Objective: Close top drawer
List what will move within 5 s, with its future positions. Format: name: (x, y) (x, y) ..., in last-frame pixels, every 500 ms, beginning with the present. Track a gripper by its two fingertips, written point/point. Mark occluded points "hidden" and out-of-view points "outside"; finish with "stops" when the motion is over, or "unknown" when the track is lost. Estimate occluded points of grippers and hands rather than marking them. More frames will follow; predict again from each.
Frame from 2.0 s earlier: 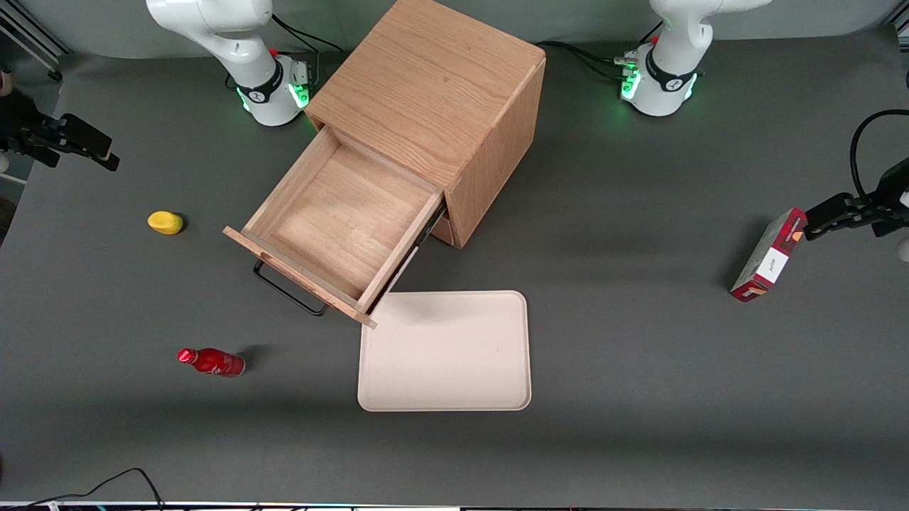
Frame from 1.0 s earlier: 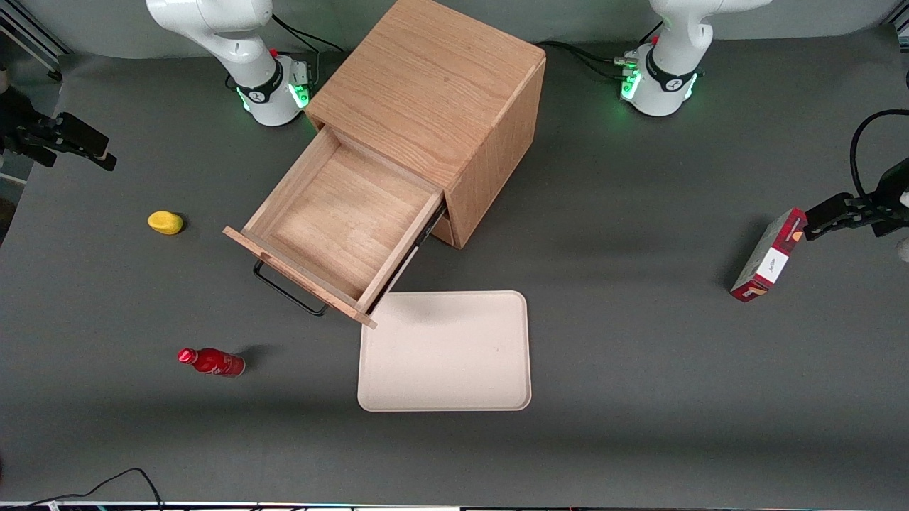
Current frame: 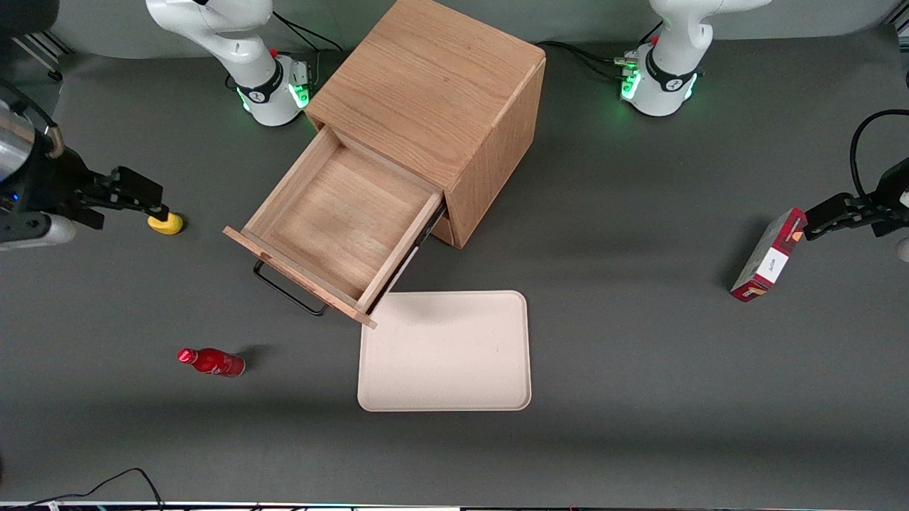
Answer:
gripper: (105, 221)/(164, 213) (129, 225)/(186, 215) (130, 226)/(187, 215) (150, 244)/(197, 203) (165, 256)/(200, 207) (178, 271)/(211, 223) (224, 310)/(249, 268) (249, 318)/(273, 279) (261, 325)/(286, 288) (271, 322)/(294, 286) (279, 313)/(302, 280)

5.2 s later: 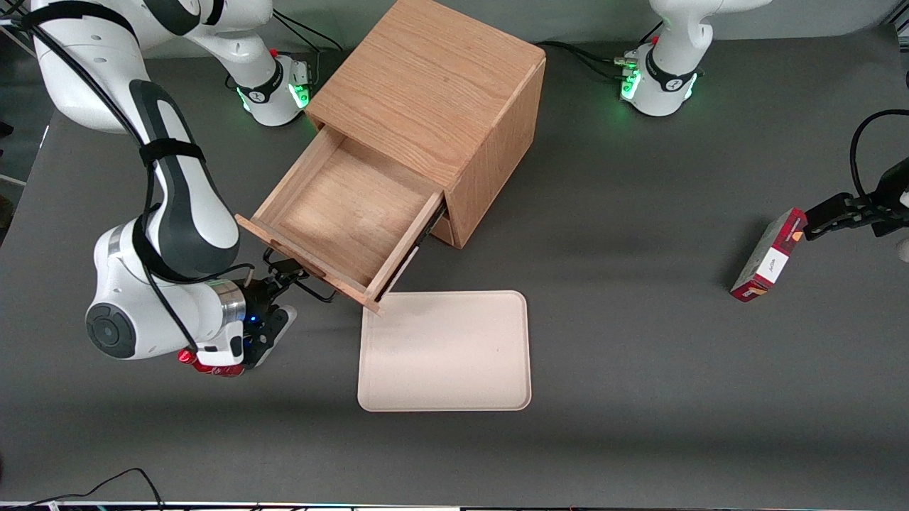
wooden top drawer with black handle: (351, 210) (363, 193) (374, 177) (386, 159) (400, 141) (409, 127) stops
gripper: (281, 307)/(305, 274) (292, 287)/(317, 254) (305, 266)/(331, 235) (324, 245)/(352, 215) (334, 223)/(363, 193) (342, 202)/(370, 173) (344, 199)/(372, 170) (344, 199)/(372, 170) (332, 191)/(363, 158) (256, 144)/(304, 118) (96, 100)/(156, 93)

